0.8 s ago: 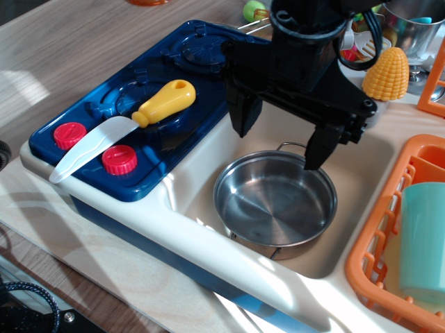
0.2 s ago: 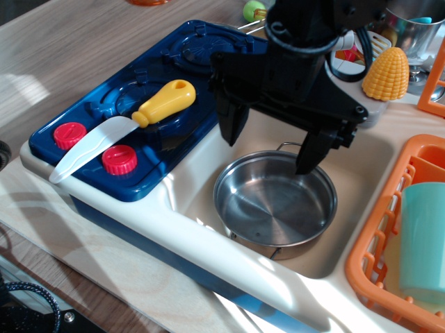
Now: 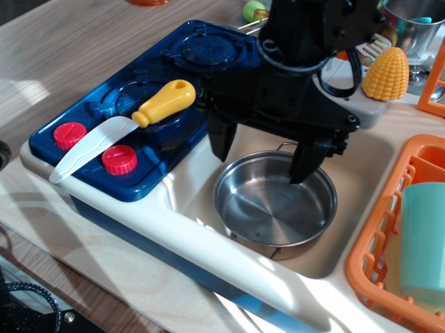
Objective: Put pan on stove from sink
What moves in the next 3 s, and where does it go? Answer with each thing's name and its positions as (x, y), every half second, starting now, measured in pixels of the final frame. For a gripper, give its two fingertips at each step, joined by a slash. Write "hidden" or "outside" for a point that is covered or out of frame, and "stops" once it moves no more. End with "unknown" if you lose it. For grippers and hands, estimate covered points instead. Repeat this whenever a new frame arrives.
steel pan: (275, 203) (275, 203) (275, 203) (275, 204) (274, 206) (263, 190) (207, 100)
black robot gripper: (223, 162)/(291, 183) (208, 203)/(278, 217) (204, 221)/(270, 230) (204, 231)/(261, 240) (210, 216)/(242, 222) (203, 185)/(215, 188) (142, 89)/(155, 94)

